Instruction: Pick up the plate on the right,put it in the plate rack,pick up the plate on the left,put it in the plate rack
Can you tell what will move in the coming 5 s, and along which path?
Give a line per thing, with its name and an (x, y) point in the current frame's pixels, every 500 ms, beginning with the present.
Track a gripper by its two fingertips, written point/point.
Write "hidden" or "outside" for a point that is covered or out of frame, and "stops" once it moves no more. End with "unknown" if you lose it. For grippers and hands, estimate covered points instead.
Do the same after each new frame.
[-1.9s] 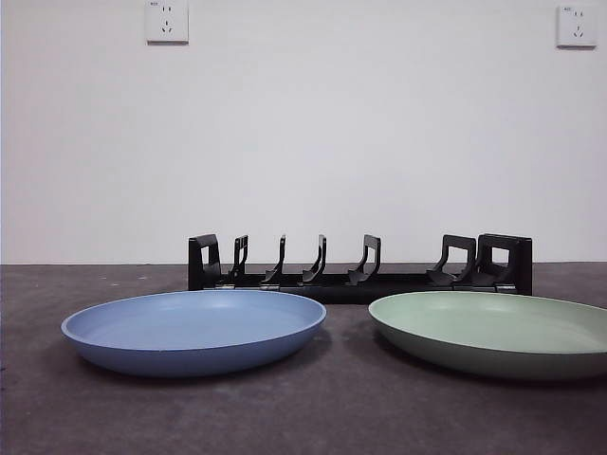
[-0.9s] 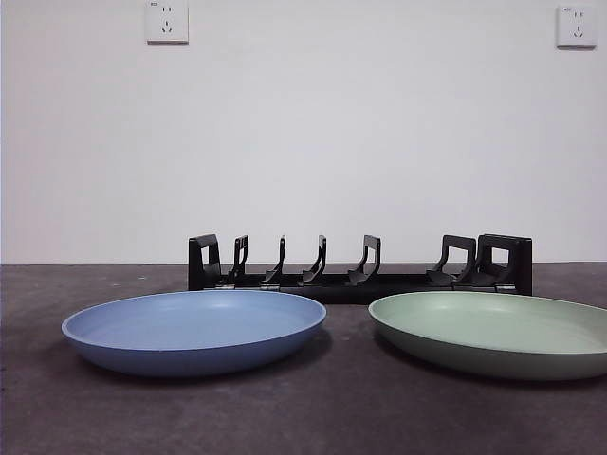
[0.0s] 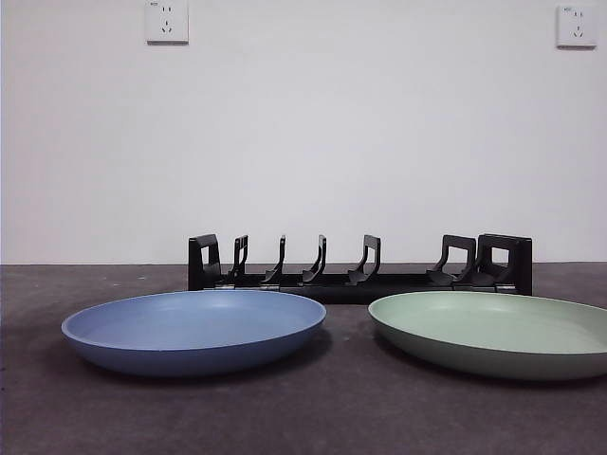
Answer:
green plate: (500, 335) (500, 335) (500, 335) (500, 335) (500, 335) (500, 335) (498, 335) (491, 301) (478, 208) (432, 74) (352, 25)
right gripper: outside outside (598, 88)/(605, 87) (575, 212)/(605, 213) (571, 280)/(605, 283) (581, 310)/(605, 315) (595, 320)/(605, 325) (592, 291)/(602, 294) (575, 196)/(590, 199) (538, 66)/(553, 72) (462, 21)/(479, 30)

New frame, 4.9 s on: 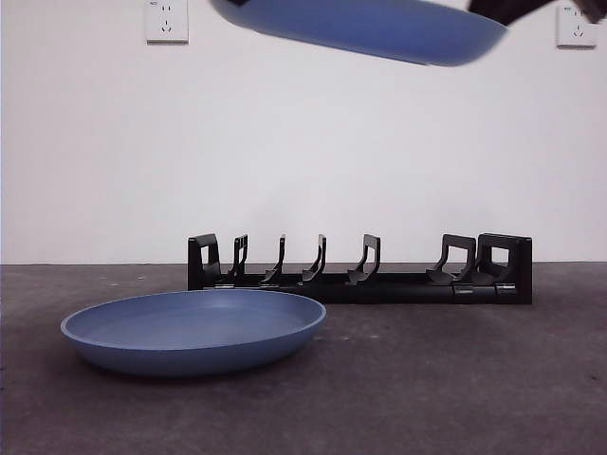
green plate: (358, 26) (341, 26) (339, 29) (326, 27) (303, 36) (298, 53) (294, 85) (278, 179) (271, 214) stops
left gripper: (239, 4)/(280, 0) (231, 28)/(261, 0) (236, 16)/(244, 0) (246, 12)/(252, 0) (247, 12)/(250, 0) outside (316, 37)/(307, 27) (299, 133)/(291, 130) (295, 170)/(286, 167) (295, 145)/(279, 151) outside
right gripper: (469, 21)/(486, 29) (450, 22)/(466, 32) (454, 29)/(469, 39) (445, 20)/(461, 39) (417, 17)/(437, 55) outside outside outside outside outside outside

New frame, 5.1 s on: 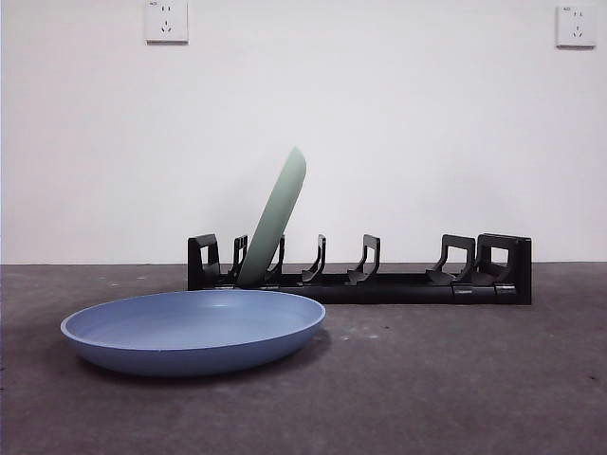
blue plate: (193, 333) (193, 333) (193, 333) (193, 333) (207, 283) (225, 221) (302, 66) (313, 43) (303, 72) (373, 38) (364, 95)
left gripper: outside outside outside outside outside outside (163, 76)/(231, 29) (210, 72)/(220, 47) (237, 69)/(239, 49) outside (394, 72)/(382, 67)
right gripper: outside (338, 88)/(397, 133) (275, 264)/(336, 288) (284, 292)/(328, 306) (306, 256)/(332, 261) (332, 205)/(344, 205) (405, 54)/(418, 58) (441, 20)/(454, 27) (413, 5)/(438, 40) outside outside

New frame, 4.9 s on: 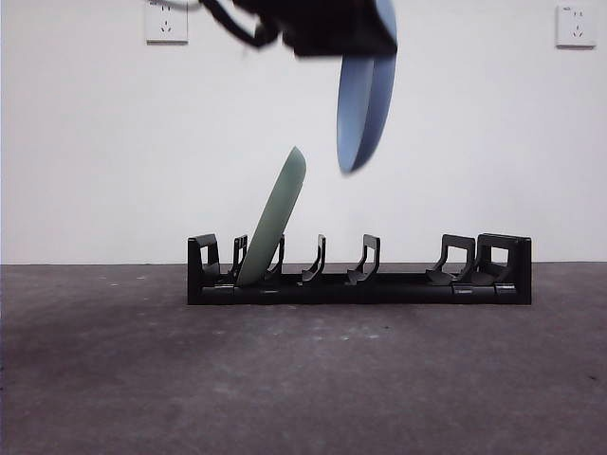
blue plate: (367, 77) (355, 167) (354, 204) (353, 211) (356, 215) (365, 223) stops
left gripper: (396, 51)/(383, 46) (387, 150)/(377, 146) (384, 187)/(374, 183) (380, 202)/(371, 198) (379, 208)/(367, 204) (385, 182)/(364, 183) (394, 102)/(370, 108) outside outside outside outside

